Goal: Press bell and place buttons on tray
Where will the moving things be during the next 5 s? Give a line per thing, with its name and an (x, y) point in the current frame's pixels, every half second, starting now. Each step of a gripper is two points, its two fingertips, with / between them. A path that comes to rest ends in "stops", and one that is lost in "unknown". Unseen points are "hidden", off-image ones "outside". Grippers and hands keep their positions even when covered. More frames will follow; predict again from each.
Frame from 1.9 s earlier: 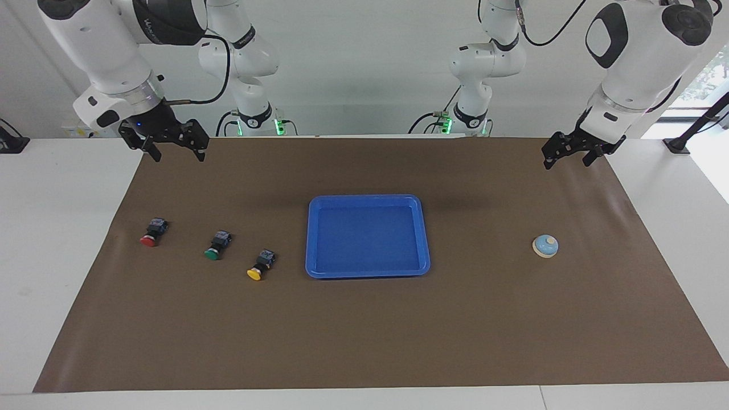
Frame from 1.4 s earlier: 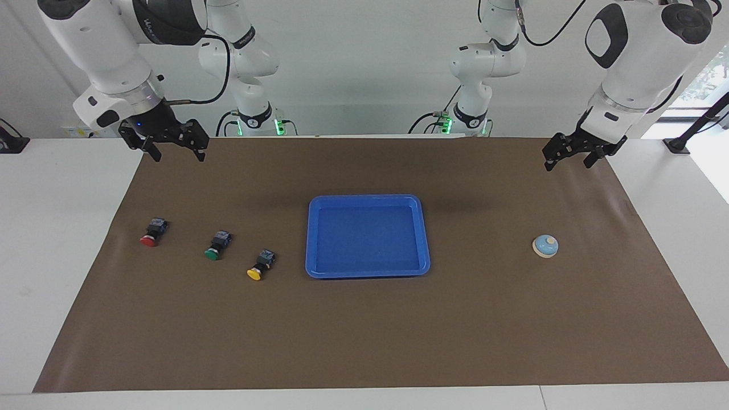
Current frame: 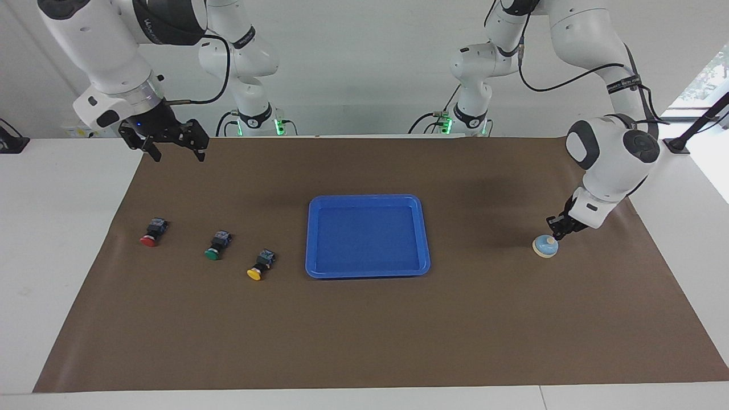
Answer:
yellow push button: (261, 265) (261, 265) (261, 265) (261, 265) (261, 265) (261, 265) (261, 265) (261, 265) (262, 263) (288, 252) (335, 237)
robot's left gripper: (561, 239)/(561, 239) (553, 241)/(554, 241) (564, 200)/(570, 199) (557, 174)/(590, 171) (545, 166)/(579, 164) stops
robot's right gripper: (159, 158)/(200, 158) (159, 158)/(200, 158) (160, 157)/(200, 157) (160, 156)/(201, 156) (169, 162)/(209, 164) (217, 205)/(251, 213) (245, 252)/(273, 263) (249, 261)/(275, 272) (259, 264)/(271, 269) (278, 249)/(292, 253) (332, 238)/(345, 237)

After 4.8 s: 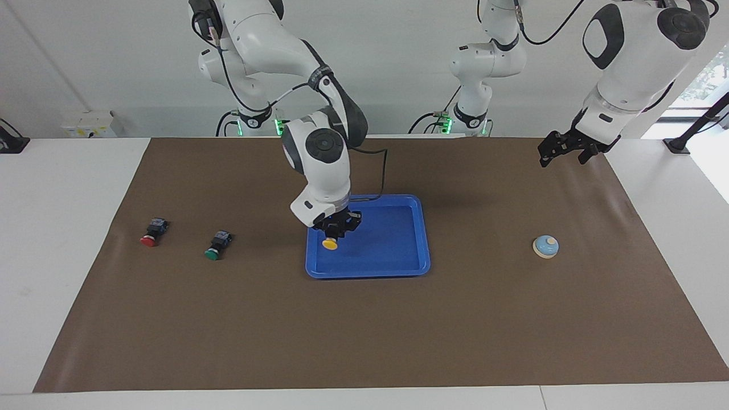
green push button: (218, 245) (218, 245) (218, 245) (218, 245) (218, 245) (218, 246) (224, 244) (261, 242) (336, 237) (369, 237) (371, 238)
robot's right gripper: (325, 235)/(340, 236) (333, 241)/(346, 240) (324, 239)/(349, 239) (241, 235)/(273, 244) (198, 247)/(226, 256) (208, 246)/(234, 253) (219, 246)/(231, 249) (268, 232)/(282, 236) (349, 230)/(363, 232) (362, 240)/(374, 242) (353, 234)/(379, 239)

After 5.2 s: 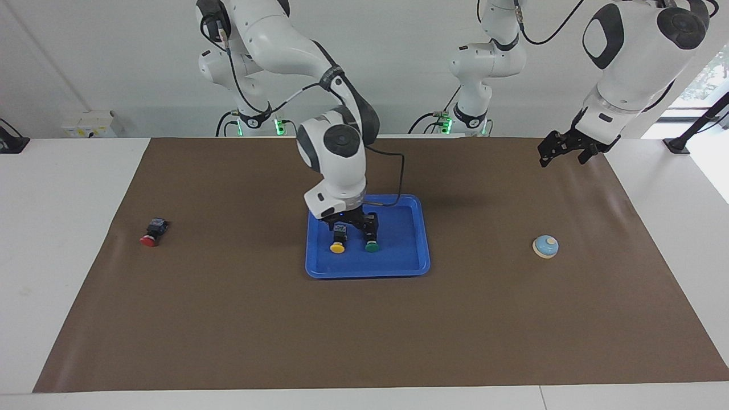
red push button: (154, 232) (154, 232) (154, 232) (154, 232) (157, 232) (173, 231) (247, 223) (361, 211) (382, 220) (395, 229) (393, 229)
robot's right gripper: (332, 230)/(363, 237) (202, 223)/(236, 233) (131, 229)/(162, 237) (137, 229)/(165, 236) (148, 231)/(164, 235) (162, 229)/(175, 231) (256, 215)/(271, 219) (352, 207)/(366, 211) (389, 219)/(402, 221) (388, 228)/(400, 230) (379, 225)/(406, 230)

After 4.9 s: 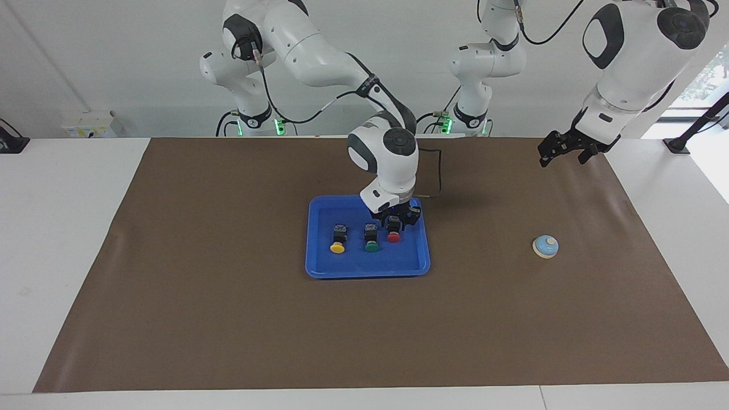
robot's left gripper: (547, 163)/(582, 160) (547, 163)/(582, 160) (547, 163)/(582, 160) (547, 163)/(582, 160) (547, 163)/(582, 160) (547, 163)/(582, 160) (547, 163)/(582, 160) (547, 163)/(582, 160) (547, 163)/(582, 160) (547, 163)/(582, 160) (566, 167)/(582, 165)
robot's right gripper: (380, 225)/(405, 230) (352, 224)/(384, 234) (258, 206)/(295, 216) (187, 188)/(227, 191) (175, 153)/(215, 155) (165, 159)/(206, 161) stops

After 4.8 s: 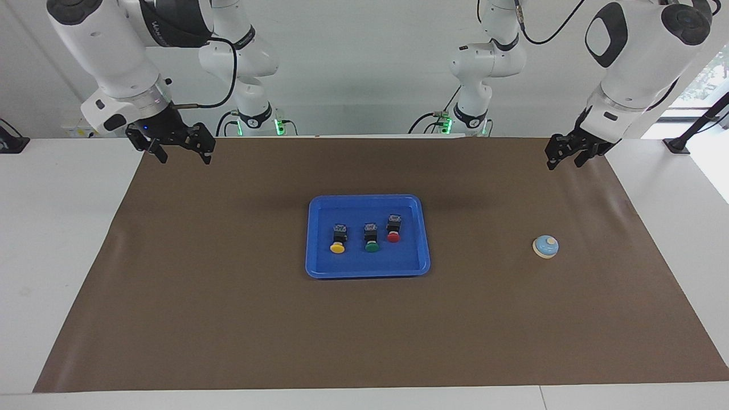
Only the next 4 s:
robot's left gripper: (552, 165)/(581, 162) (578, 180)/(579, 180) (581, 217)/(582, 217) (567, 230)/(567, 230) (553, 239)/(553, 239) (556, 236)/(556, 236) (568, 204)/(573, 204) (556, 171)/(587, 168) (552, 164)/(585, 160)

